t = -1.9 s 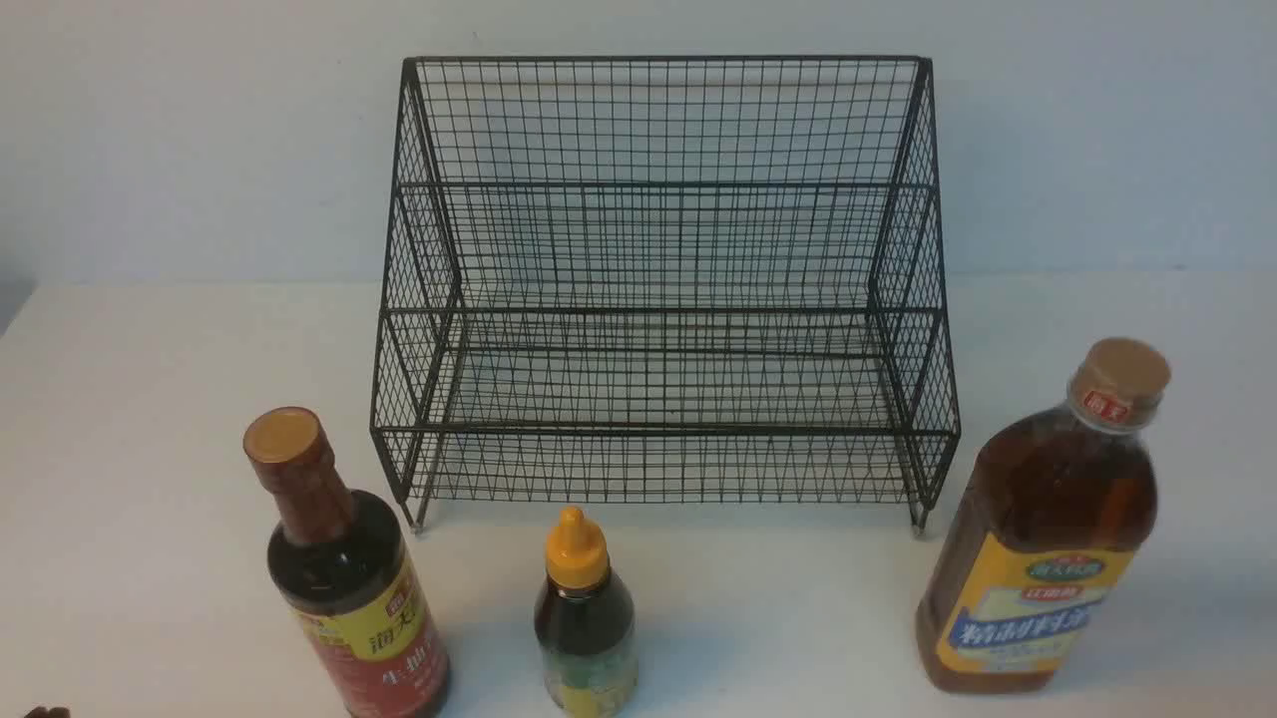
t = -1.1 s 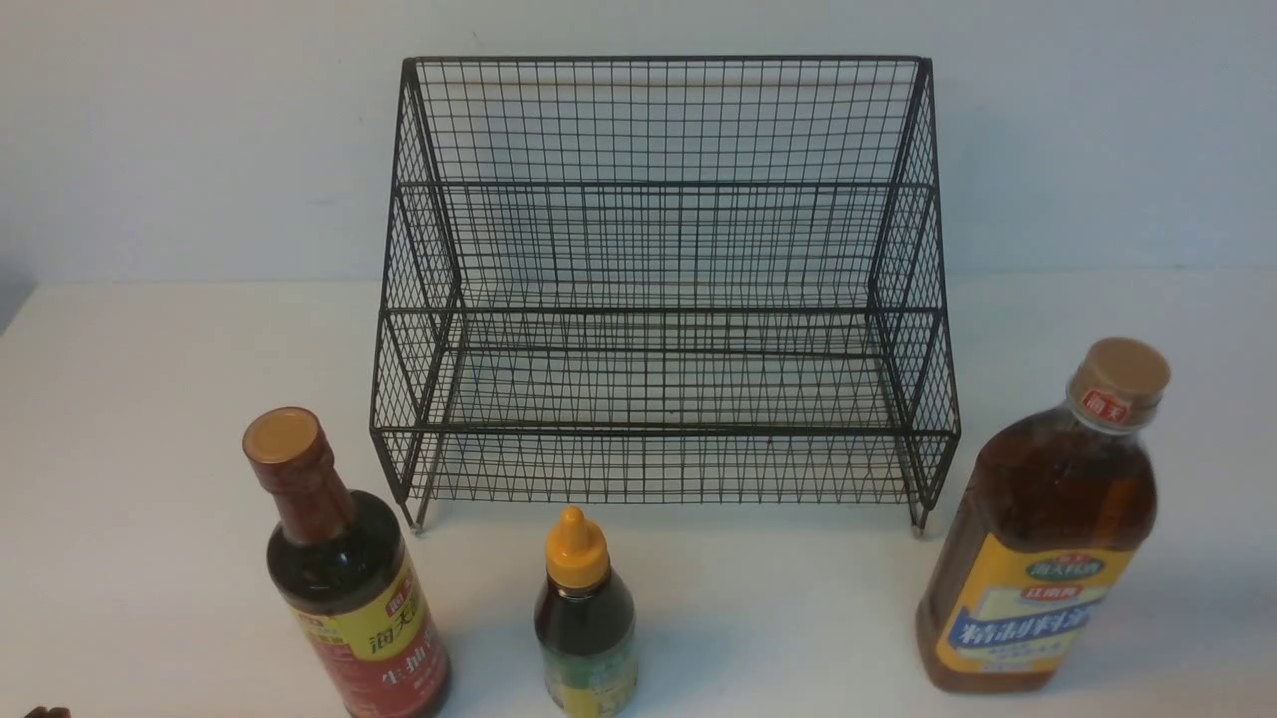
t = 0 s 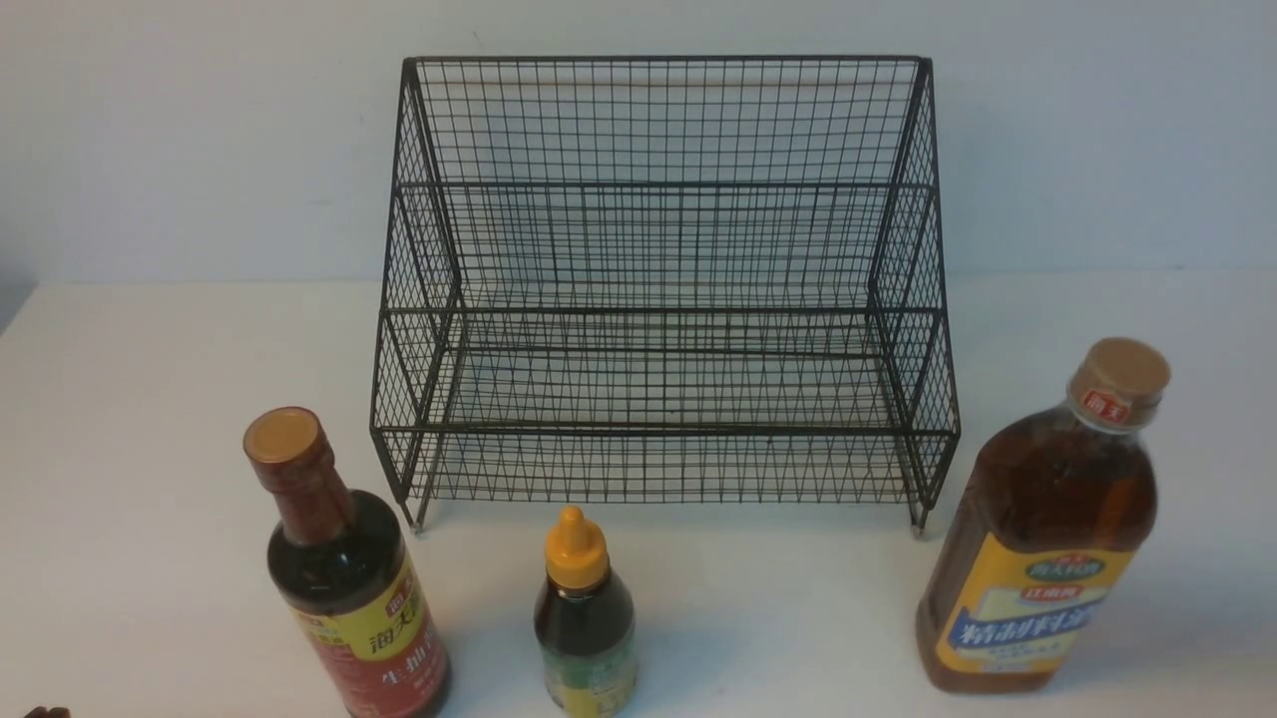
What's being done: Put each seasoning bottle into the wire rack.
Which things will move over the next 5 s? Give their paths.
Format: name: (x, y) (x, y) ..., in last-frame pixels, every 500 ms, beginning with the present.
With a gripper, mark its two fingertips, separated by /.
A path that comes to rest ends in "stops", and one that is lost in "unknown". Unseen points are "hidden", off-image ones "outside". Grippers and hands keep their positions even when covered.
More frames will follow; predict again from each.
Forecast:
amber cooking wine bottle with yellow label: (1042, 529) (1042, 529) (1042, 529) (1042, 529) (1042, 529) (1057, 521) (1137, 315) (1109, 156) (1007, 117) (903, 139) (890, 206)
robot's right gripper: outside outside (1263, 435)/outside (1131, 396)/(1214, 368) (1062, 420)/(1140, 402) (1084, 410)/(1131, 394) (1217, 230)/(1265, 199) outside outside outside (880, 87)/(937, 75)

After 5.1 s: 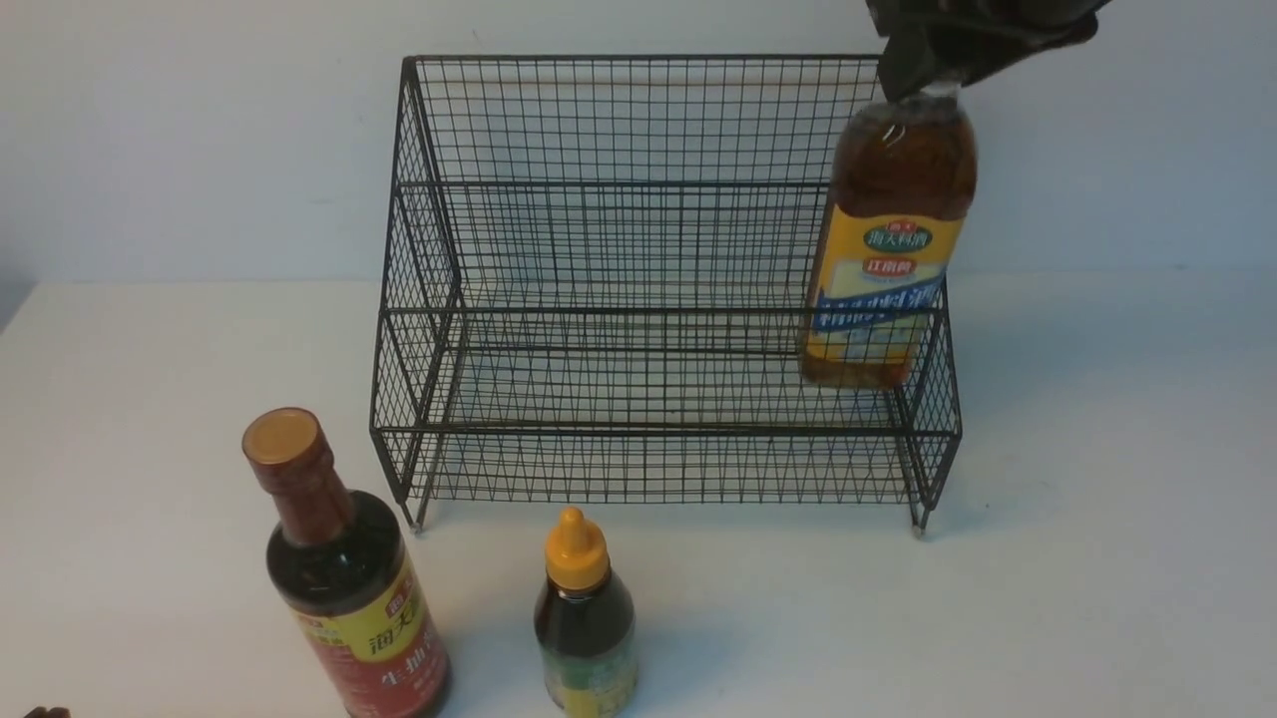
amber cooking wine bottle with yellow label: (892, 221) (876, 243) (874, 243) (864, 243) stops
robot's left gripper: outside outside outside outside outside outside outside (54, 622)/(55, 622) (95, 492)/(186, 525) (205, 432)/(323, 491) (269, 453)/(366, 506)
robot's right gripper: (880, 104)/(937, 93) (852, 124)/(907, 117) (857, 88)/(953, 75) outside outside outside outside outside outside outside outside

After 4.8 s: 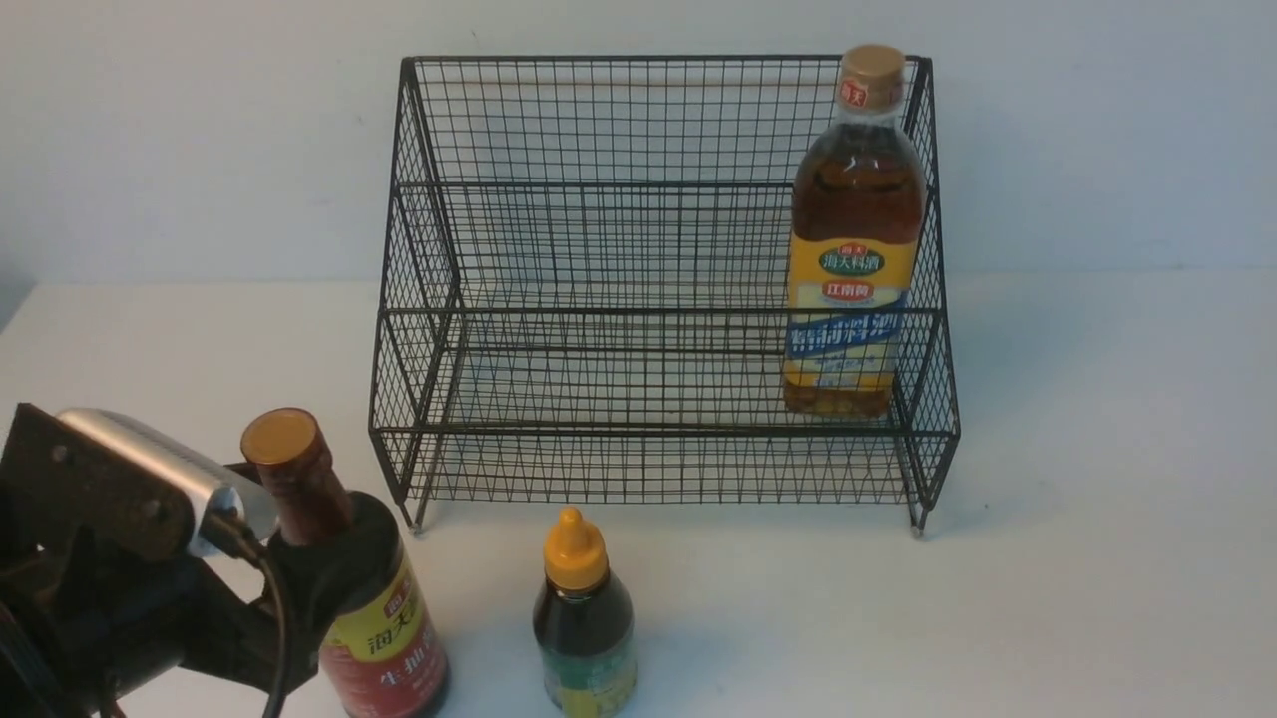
dark soy sauce bottle with red label: (351, 580) (351, 580) (351, 568) (327, 278) (350, 101) (410, 117) (422, 167) (434, 216) (445, 244) (456, 257) (467, 261)
robot's left gripper: (269, 476)/(366, 530) (266, 400)/(359, 450) (333, 409)/(371, 431) (288, 23)/(335, 47) outside outside (482, 67)/(508, 85) (463, 95)/(490, 113) (457, 100)/(484, 116) (439, 65)/(492, 88) outside

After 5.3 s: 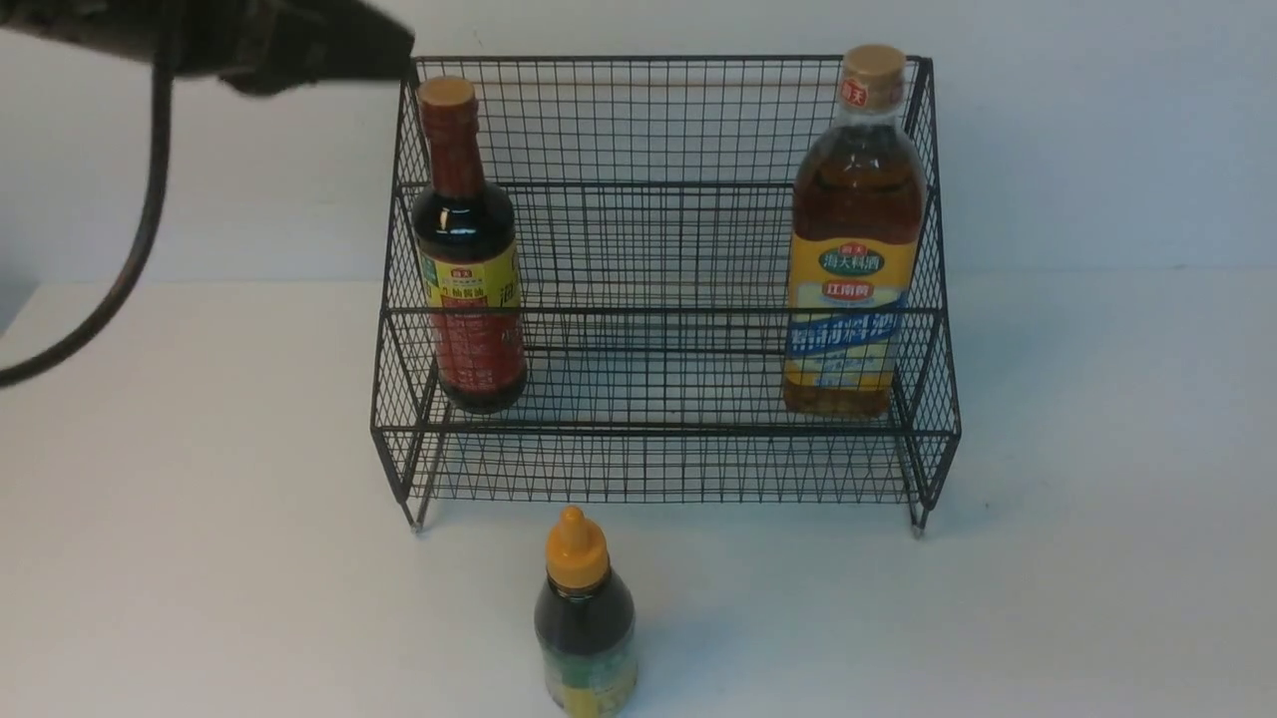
small squeeze bottle with orange cap: (585, 622) (585, 622) (585, 622) (587, 622) (596, 620) (608, 491) (621, 352) (636, 348) (651, 387) stops
robot's left gripper: (395, 69)/(398, 71) (363, 515)/(365, 517) (451, 551)/(526, 611) (545, 538)/(627, 581) (589, 524)/(626, 543) (654, 237)/(695, 264) (653, 189)/(693, 208) (669, 235)/(708, 246) (659, 294)/(696, 306) (658, 303)/(724, 331) (635, 156)/(711, 202)

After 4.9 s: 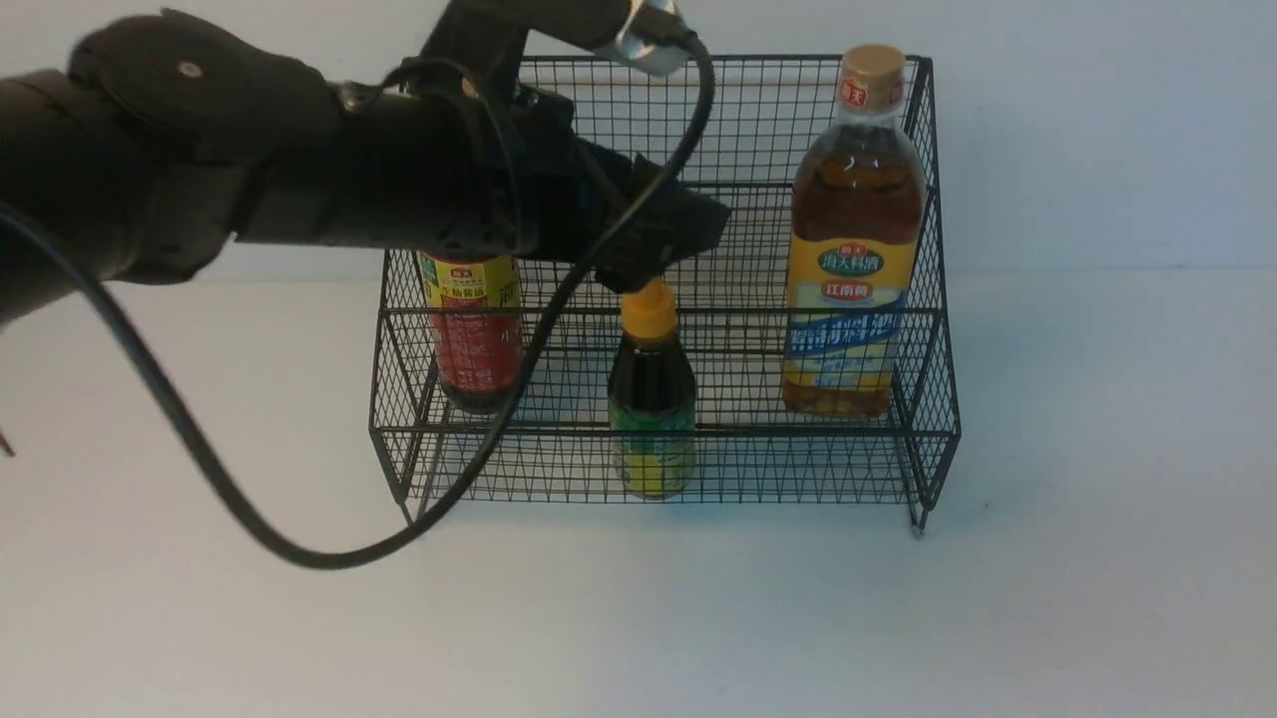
robot's left gripper: (638, 176)/(718, 218) (619, 183)/(621, 186) (607, 230)/(607, 230) (514, 214)/(514, 214) outside (3, 587)/(3, 587) (155, 664)/(155, 664) (60, 703)/(60, 703) outside stops

